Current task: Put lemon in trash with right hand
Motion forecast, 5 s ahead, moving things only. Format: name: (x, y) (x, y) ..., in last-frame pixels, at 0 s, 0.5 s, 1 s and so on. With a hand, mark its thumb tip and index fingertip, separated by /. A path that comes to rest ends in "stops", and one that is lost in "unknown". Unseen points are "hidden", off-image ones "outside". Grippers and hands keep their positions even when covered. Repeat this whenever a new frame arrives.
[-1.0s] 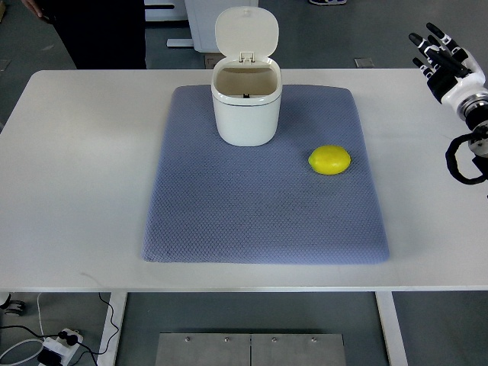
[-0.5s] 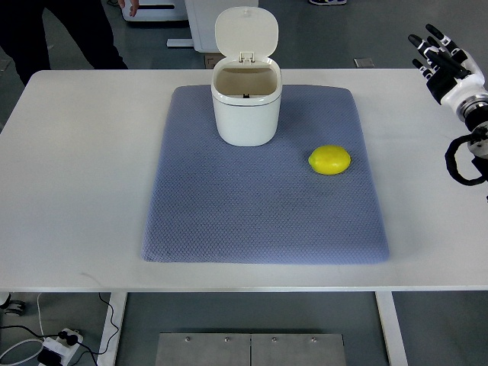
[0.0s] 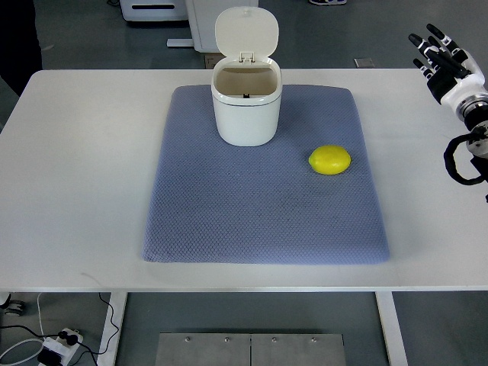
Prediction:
black and white robot hand: (428, 52)/(428, 25) (425, 54)/(426, 28) (410, 60)/(416, 34) (401, 74)/(410, 45) (413, 114)/(416, 74) (381, 147)/(385, 104) (357, 159)/(360, 119) (342, 172)/(343, 132) (335, 178)/(335, 138) (330, 174)/(329, 140) (329, 168)/(325, 139)

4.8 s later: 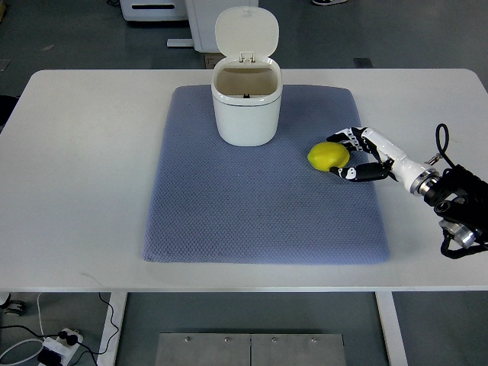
yellow lemon: (329, 156) (325, 156) (346, 115) (361, 76) (342, 50) (277, 58) (268, 70) (259, 82) (252, 91) hidden hidden
black and white robot hand: (330, 169)/(327, 140) (327, 166)/(323, 139) (347, 126)/(346, 98) (363, 86)/(363, 57) (344, 59)/(345, 30) (277, 65)/(278, 36) (266, 69)/(267, 36) (255, 74)/(257, 35) (256, 79)/(258, 36) (309, 85)/(309, 41) (382, 81)/(388, 40)

